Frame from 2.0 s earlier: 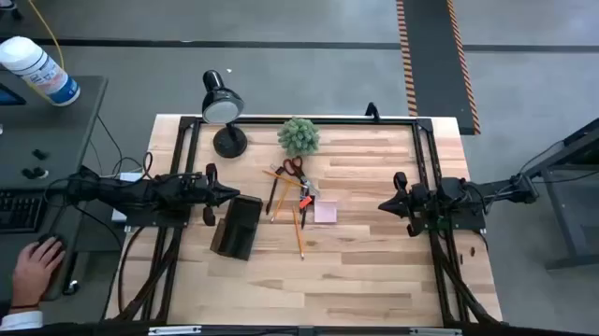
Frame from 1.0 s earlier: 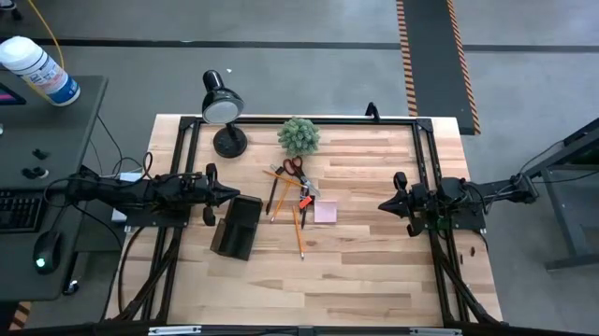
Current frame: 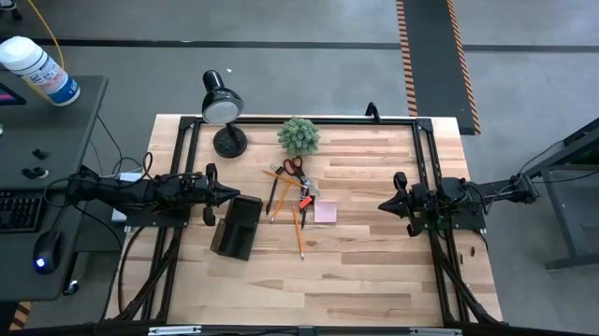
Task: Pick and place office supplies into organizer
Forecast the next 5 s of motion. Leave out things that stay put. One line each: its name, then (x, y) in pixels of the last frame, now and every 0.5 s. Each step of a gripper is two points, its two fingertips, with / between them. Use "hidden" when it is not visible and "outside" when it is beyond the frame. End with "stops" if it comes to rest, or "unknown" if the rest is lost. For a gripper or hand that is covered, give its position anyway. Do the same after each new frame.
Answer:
robot's right gripper: (377, 208)/(377, 208) (377, 208)/(377, 208) (377, 207)/(377, 207) (375, 196)/(375, 195) (371, 191)/(372, 182) (362, 185)/(364, 178) (350, 191)/(354, 183) (334, 198)/(336, 190) (324, 208)/(326, 200) (325, 202)/(326, 195) (325, 211)/(326, 205)

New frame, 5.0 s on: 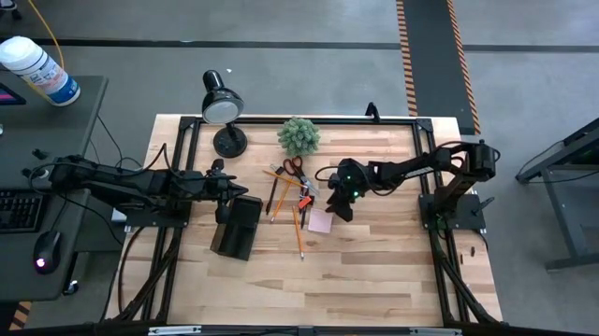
pink sticky note pad: (320, 220) (320, 221) (320, 221) (323, 222) (320, 221) (313, 220) (302, 217) (274, 209) (256, 206) (248, 205) (246, 206)
robot's right gripper: (325, 211)/(326, 205) (326, 215)/(327, 209) (326, 217)/(327, 211) (329, 217)/(330, 213) (329, 212)/(329, 212) (325, 212)/(325, 212) (302, 206)/(302, 206) (281, 202)/(281, 202) (263, 200)/(263, 200) (256, 196)/(256, 196) (254, 201)/(254, 201)

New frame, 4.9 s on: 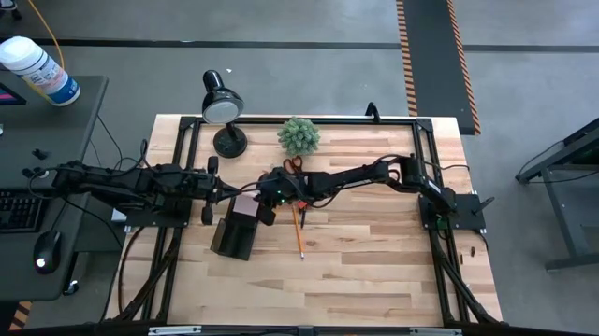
robot's right gripper: (254, 199)/(254, 199) (254, 204)/(254, 204) (253, 208)/(253, 208) (252, 212)/(253, 207) (256, 209)/(257, 203) (271, 193)/(273, 187) (302, 185)/(304, 179) (306, 172)/(309, 168) (306, 170)/(309, 166) (307, 172)/(309, 170) (301, 173)/(304, 171)

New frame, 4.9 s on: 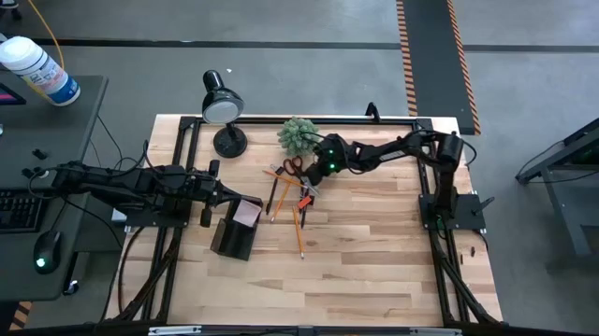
red and black scissors: (299, 175) (299, 175) (299, 175) (299, 175) (297, 175) (293, 177) (291, 180) (282, 183) stops
orange pencil: (285, 179) (285, 179) (285, 179) (285, 179) (283, 180) (280, 183) (278, 186) (265, 206) (262, 219) stops
orange pencil: (281, 201) (281, 201) (281, 201) (281, 201) (281, 201) (279, 203) (280, 210) (287, 216) stops
robot's right gripper: (303, 174)/(305, 172) (301, 172)/(307, 169) (301, 173)/(307, 169) (300, 173)/(306, 170) (294, 176)/(299, 173) (294, 183)/(297, 180) (293, 184)/(294, 182) (289, 182)/(289, 182) (285, 187)/(285, 186) (277, 186)/(279, 178) (281, 185)/(282, 177)

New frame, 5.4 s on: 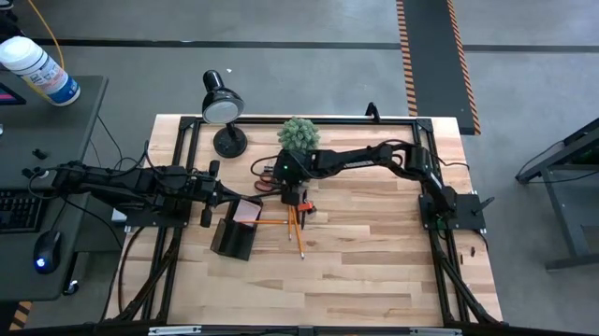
red and black scissors: (279, 184) (279, 184) (279, 184) (279, 183) (280, 181) (279, 178) (273, 170) (267, 161) (262, 153) (261, 148) (261, 147)
robot's left gripper: (241, 197)/(241, 197) (241, 197)/(241, 197) (241, 197)/(241, 197) (241, 197)/(241, 197) (241, 197)/(241, 197) (241, 197)/(241, 197) (241, 197)/(241, 197) (241, 183)/(241, 183) (244, 177)/(244, 177) (242, 157)/(243, 166) (238, 148)/(240, 161)
robot's right gripper: (280, 189)/(281, 178) (278, 189)/(280, 179) (280, 193)/(281, 184) (280, 191)/(281, 186) (284, 188)/(285, 184) (284, 184)/(284, 178) (285, 179)/(286, 173) (276, 163)/(277, 156) (267, 159)/(268, 151) (267, 151)/(269, 144) (266, 151)/(267, 144)

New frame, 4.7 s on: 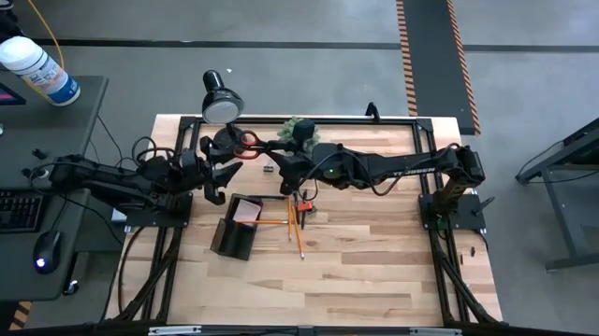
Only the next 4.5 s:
red and black scissors: (261, 147) (260, 148) (260, 149) (261, 150) (262, 152) (265, 160) (267, 169) (246, 190) (231, 203) (226, 218)
robot's left gripper: (241, 152)/(243, 163) (236, 146)/(238, 160) (247, 146)/(250, 161) (253, 150)/(254, 155) (255, 153)/(255, 155) (258, 156)/(258, 157) (259, 169)/(259, 169) (240, 188)/(240, 189) (222, 198)/(222, 199) (220, 212)/(220, 213)
robot's right gripper: (266, 150)/(268, 143) (265, 152)/(266, 145) (265, 153)/(267, 146) (266, 154)/(267, 147) (267, 158)/(268, 148) (275, 170)/(278, 153) (320, 175)/(327, 161) (323, 179)/(330, 168) (315, 181)/(321, 170) (313, 182)/(319, 171)

